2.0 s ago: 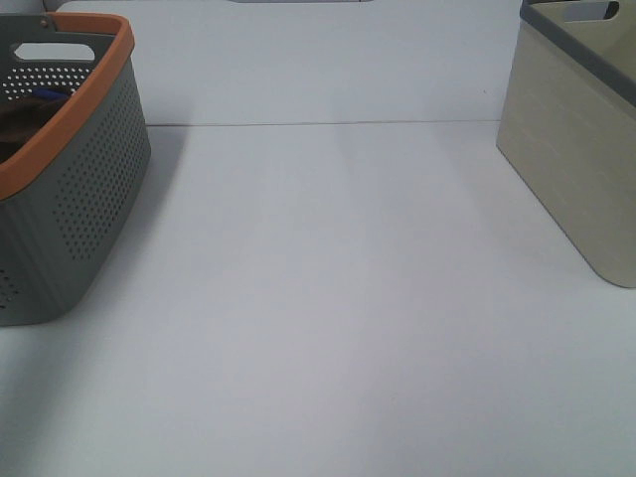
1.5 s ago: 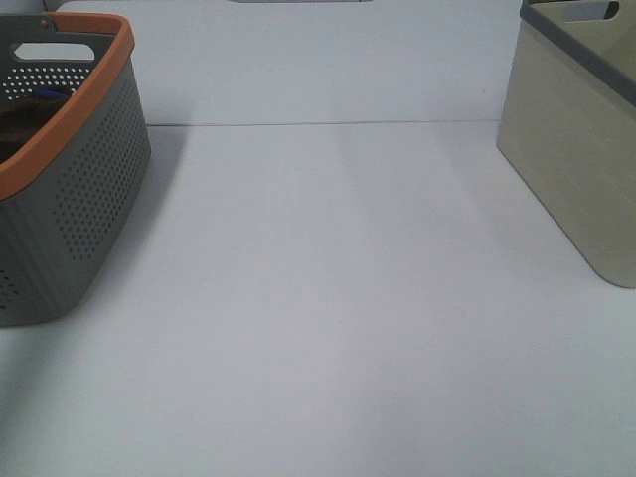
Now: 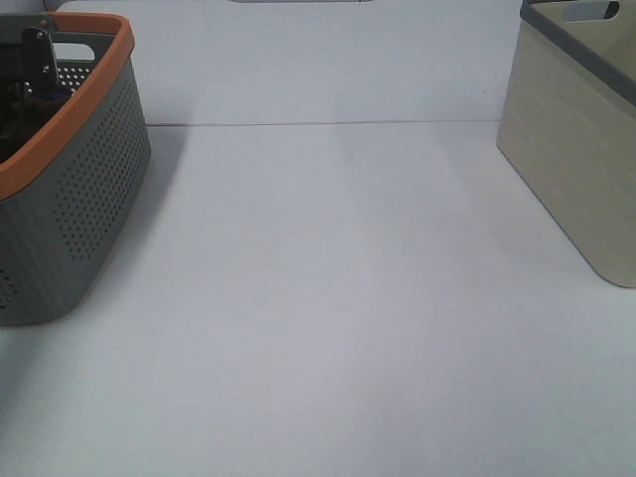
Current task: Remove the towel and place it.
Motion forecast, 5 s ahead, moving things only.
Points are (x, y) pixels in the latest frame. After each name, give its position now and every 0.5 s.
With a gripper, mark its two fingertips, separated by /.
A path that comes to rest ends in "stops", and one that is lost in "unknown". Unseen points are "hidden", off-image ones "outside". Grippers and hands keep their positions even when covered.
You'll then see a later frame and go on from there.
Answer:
brown towel: (15, 134) (15, 134) (15, 134) (15, 133) (13, 128) (14, 114) (6, 121) (32, 93) (130, 54) (274, 89) (407, 124)
left gripper: (24, 158)/(2, 156) (23, 169)/(6, 167) (17, 171)/(12, 170) (16, 168)/(12, 167) outside outside outside outside outside outside outside

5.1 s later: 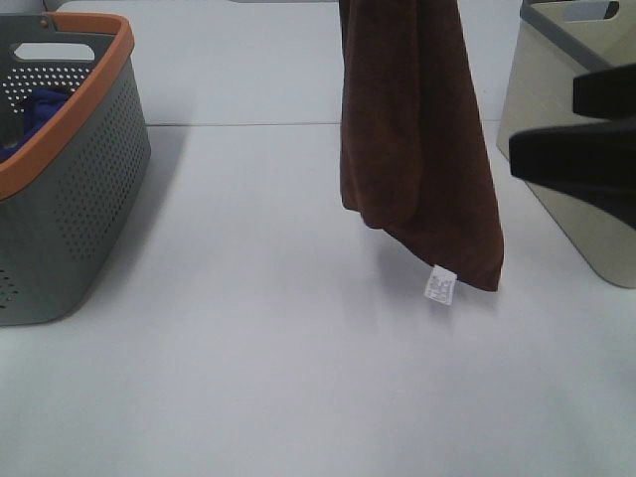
brown towel: (420, 129) (376, 122) (390, 116) (385, 121) (381, 126) (381, 126) (384, 125) (379, 129) (372, 134) (359, 133) (337, 109)
right gripper: (511, 155)/(574, 95) (450, 103)/(491, 57) (415, 122)/(438, 79) (407, 127)/(427, 87) (399, 132)/(416, 95) (380, 163)/(395, 133) (358, 205)/(370, 182) (355, 213)/(364, 197) (359, 210)/(364, 200) (374, 201)/(376, 195) (439, 164)/(440, 158)

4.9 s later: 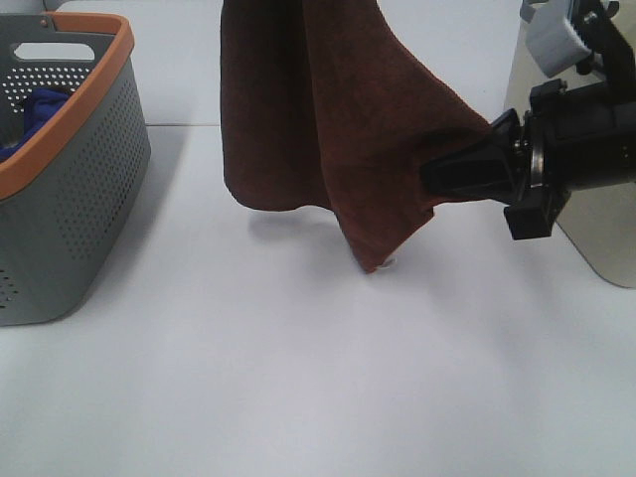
brown towel: (335, 109) (344, 107) (346, 79) (351, 58) (350, 64) (343, 63) (338, 62) (338, 157) (366, 196) (369, 220) (370, 237)
left gripper: outside outside outside outside outside outside (245, 27)/(240, 28) (246, 140)/(240, 141) (214, 207)/(208, 205) (207, 260)/(201, 257) (207, 273)/(201, 268)
right gripper: (421, 178)/(423, 172) (487, 127)/(486, 121) outside outside outside outside (443, 10)/(444, 5) (439, 136)/(441, 131) (487, 252)/(493, 252) (499, 293)/(505, 293) (495, 306)/(505, 305)

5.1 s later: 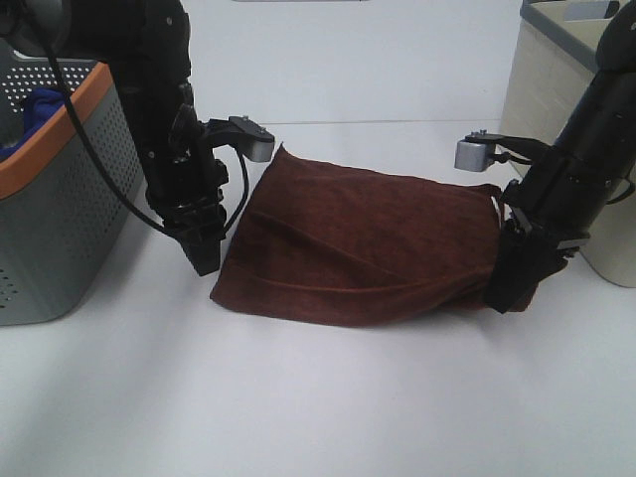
left gripper: (208, 273)/(202, 268) (221, 282)/(198, 256) (244, 223)/(192, 193) (206, 78)/(128, 55) outside outside outside outside outside outside outside
right gripper: (494, 307)/(505, 305) (464, 297)/(519, 280) (450, 197)/(517, 198) outside outside outside outside outside outside outside outside

